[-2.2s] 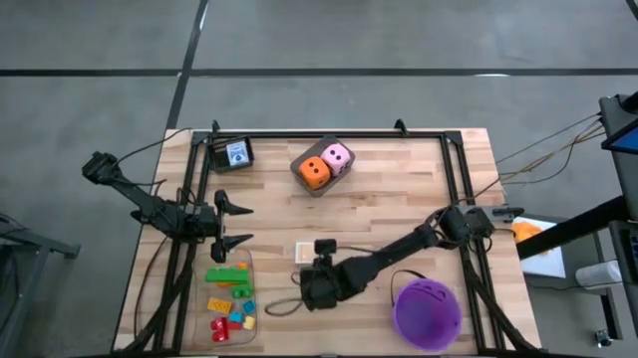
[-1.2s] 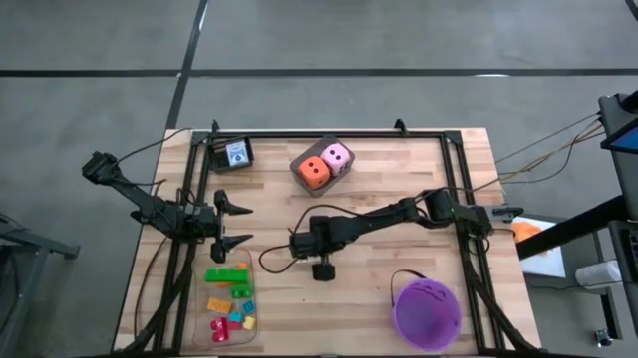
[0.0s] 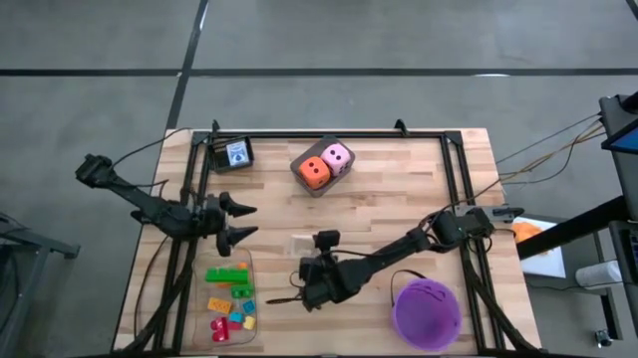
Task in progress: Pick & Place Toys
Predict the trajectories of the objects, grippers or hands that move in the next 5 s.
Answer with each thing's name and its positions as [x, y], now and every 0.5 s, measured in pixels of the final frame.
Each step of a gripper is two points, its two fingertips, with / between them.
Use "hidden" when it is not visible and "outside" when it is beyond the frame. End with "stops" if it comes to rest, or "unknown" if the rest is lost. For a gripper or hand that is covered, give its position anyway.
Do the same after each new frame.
white and orange card box: [304, 247] [305, 239] [305, 231] [305, 231] [304, 229] [287, 218] [275, 212] [272, 205] [259, 181] [243, 160] [233, 157]
robot's left gripper: [256, 209]/[257, 229] [273, 218]/[274, 234] [288, 224]/[292, 240] [294, 224]/[298, 235] [295, 228]/[296, 231] [279, 217]/[279, 221] [269, 212]/[269, 216] [268, 212]/[268, 216] [256, 187]/[258, 190] [233, 160]/[236, 161] [223, 156]/[227, 157]
robot's right gripper: [312, 256]/[314, 239] [309, 241]/[313, 226] [310, 238]/[313, 223] [309, 238]/[313, 223] [309, 239]/[313, 221] [312, 251]/[314, 235] [286, 315]/[280, 294] [305, 306]/[297, 282] [362, 256]/[359, 232] [364, 255]/[361, 232] [358, 258]/[355, 235]

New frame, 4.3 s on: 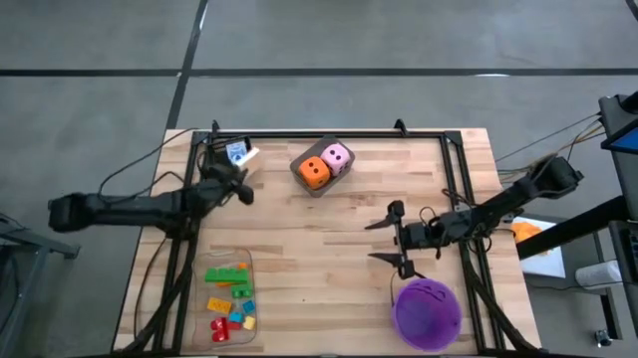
white and orange card box: [246, 161] [237, 158] [228, 155] [222, 153] stops
robot's left gripper: [244, 168]/[247, 170] [225, 157]/[229, 158] [219, 155]/[231, 157] [214, 144]/[235, 149] [250, 157]/[261, 171] [266, 196]/[260, 222] [244, 264]/[225, 290] [225, 289]/[199, 309] [255, 238]/[237, 263] [250, 222]/[238, 248] [252, 217]/[243, 244]
robot's right gripper: [368, 253]/[365, 229] [359, 258]/[356, 234] [358, 258]/[355, 234] [357, 256]/[355, 232] [357, 253]/[356, 230] [359, 261]/[354, 238] [378, 263]/[371, 240] [407, 254]/[399, 231] [406, 255]/[399, 232] [408, 260]/[400, 238] [420, 260]/[410, 238]

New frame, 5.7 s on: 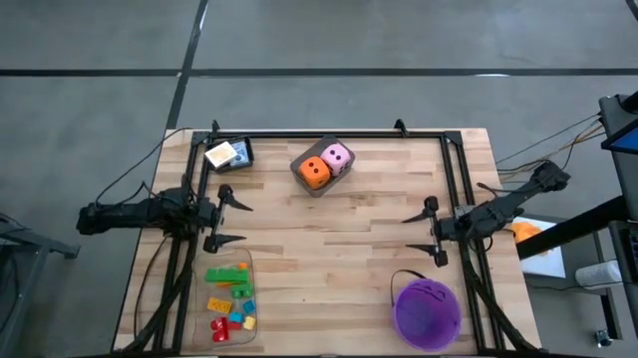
robot's right gripper: [405, 245]/[402, 224] [401, 250]/[398, 230] [404, 254]/[399, 232] [423, 256]/[413, 235] [415, 260]/[406, 239] [412, 263]/[403, 242] stops

